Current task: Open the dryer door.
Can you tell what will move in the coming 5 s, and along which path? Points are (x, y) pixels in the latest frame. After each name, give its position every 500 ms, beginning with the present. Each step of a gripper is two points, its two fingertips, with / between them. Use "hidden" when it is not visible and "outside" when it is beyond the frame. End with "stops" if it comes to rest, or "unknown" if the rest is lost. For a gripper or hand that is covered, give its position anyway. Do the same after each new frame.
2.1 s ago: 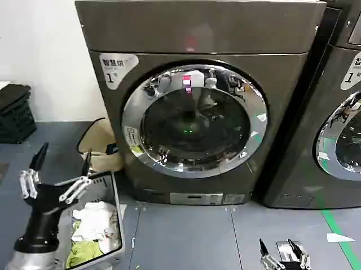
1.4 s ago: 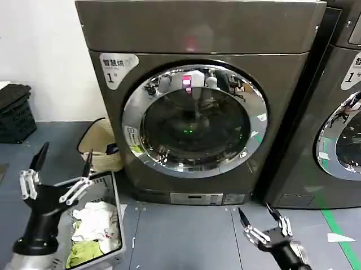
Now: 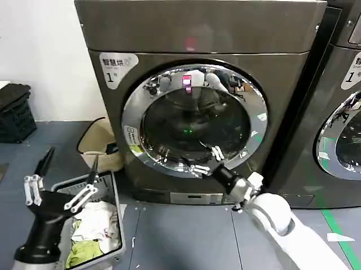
round chrome and glass dryer door: (195, 121) (195, 121) (195, 121) (195, 121) (194, 123) (193, 125) (191, 128) (193, 136) (197, 147) (202, 158) (207, 167)
left gripper: (53, 147)/(98, 155) (54, 148)/(98, 155) (55, 148)/(99, 157) (54, 149)/(98, 157) (48, 149)/(92, 158) (38, 149)/(81, 158) (28, 148)/(70, 158) (35, 146)/(74, 157) (54, 143)/(90, 156) (73, 140)/(105, 154) (117, 138)/(131, 162)
right gripper: (180, 156)/(199, 141) (164, 150)/(182, 133) (149, 147)/(168, 130) (138, 146)/(157, 129) (131, 150)/(149, 131) (125, 157)/(141, 135) (119, 165)/(134, 139) (130, 181)/(141, 148) (152, 204)/(157, 162) (174, 227)/(173, 176) (210, 241)/(208, 192)

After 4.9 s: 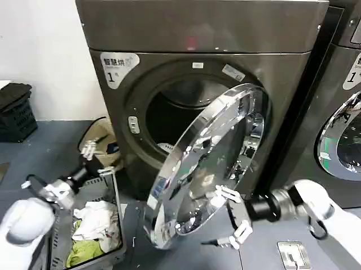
round chrome and glass dryer door: (206, 166) (212, 173) (219, 178) (267, 180) (314, 183) (338, 174) (340, 155) (341, 156) stops
left gripper: (108, 135)/(122, 156) (155, 150)/(166, 183) (191, 158)/(199, 190) (223, 161)/(231, 191) (256, 165)/(263, 192) (283, 162)/(288, 189) (294, 159)/(297, 185) (285, 171)/(282, 198) (227, 181)/(233, 202) (157, 190)/(176, 202) (110, 195)/(137, 199)
right gripper: (201, 243)/(197, 191) (248, 233)/(252, 196) outside outside outside outside outside outside outside outside outside

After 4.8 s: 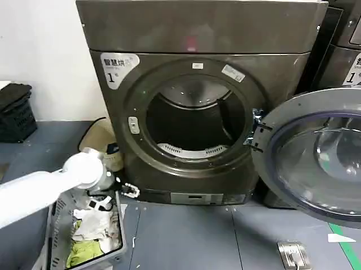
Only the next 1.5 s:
left gripper: (115, 196)/(142, 201) (102, 193)/(129, 196) (92, 190)/(120, 193) (87, 190)/(116, 192)

